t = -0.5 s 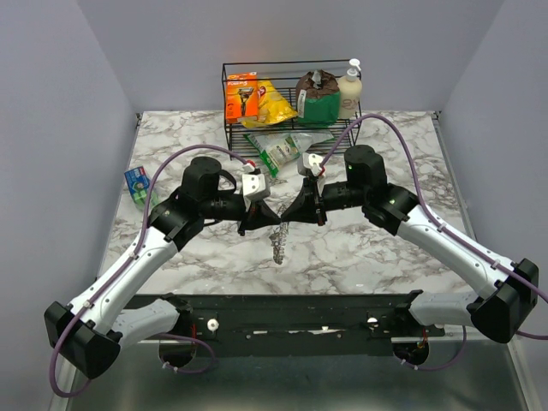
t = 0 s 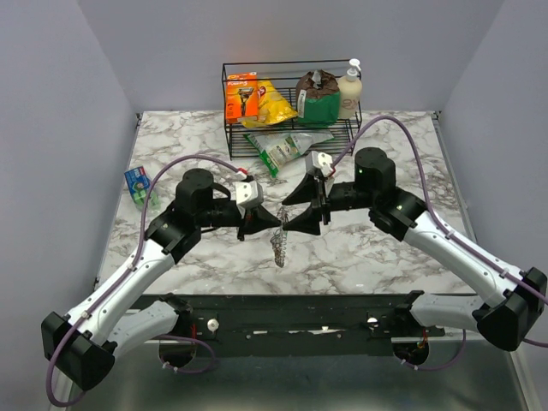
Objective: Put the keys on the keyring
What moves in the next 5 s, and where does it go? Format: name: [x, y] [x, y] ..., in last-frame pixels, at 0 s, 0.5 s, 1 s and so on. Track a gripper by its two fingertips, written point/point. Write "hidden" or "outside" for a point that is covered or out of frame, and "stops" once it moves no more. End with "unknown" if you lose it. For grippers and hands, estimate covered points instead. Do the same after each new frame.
robot's right gripper: [283, 227]/[282, 204] [288, 222]/[288, 200] [285, 221]/[283, 208] [283, 217]/[283, 217] [282, 219]/[282, 219] [279, 219]/[279, 219] [278, 219]/[278, 219] [280, 222]/[280, 222] [280, 227]/[278, 224] [288, 233]/[288, 204] [291, 228]/[295, 195]

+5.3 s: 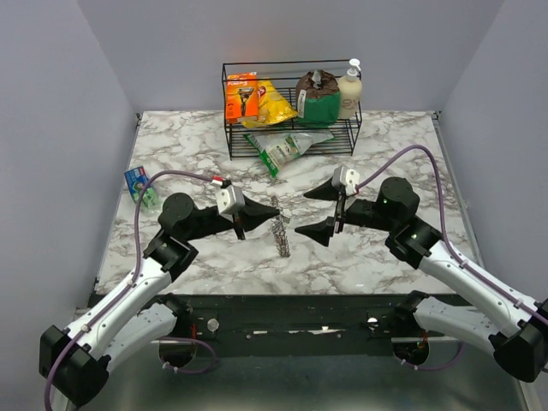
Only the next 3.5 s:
metal disc with keyrings: [279, 227] [289, 214] [300, 213] [300, 235] [295, 240] stops
green-headed key: [284, 218] [294, 206] [301, 214] [292, 235] [288, 240] stops
robot's left gripper: [280, 210]/[280, 210] [291, 199]/[291, 199] [300, 204]/[300, 204] [286, 240]/[286, 240] [275, 232]/[287, 245] [270, 217]/[288, 236] [260, 210]/[282, 224] [239, 204]/[266, 209]
robot's right gripper: [295, 227]/[303, 195] [306, 225]/[319, 195] [308, 230]/[321, 200] [308, 233]/[321, 204] [307, 234]/[319, 206] [306, 235]/[319, 207] [303, 233]/[317, 208] [326, 202]/[353, 198]

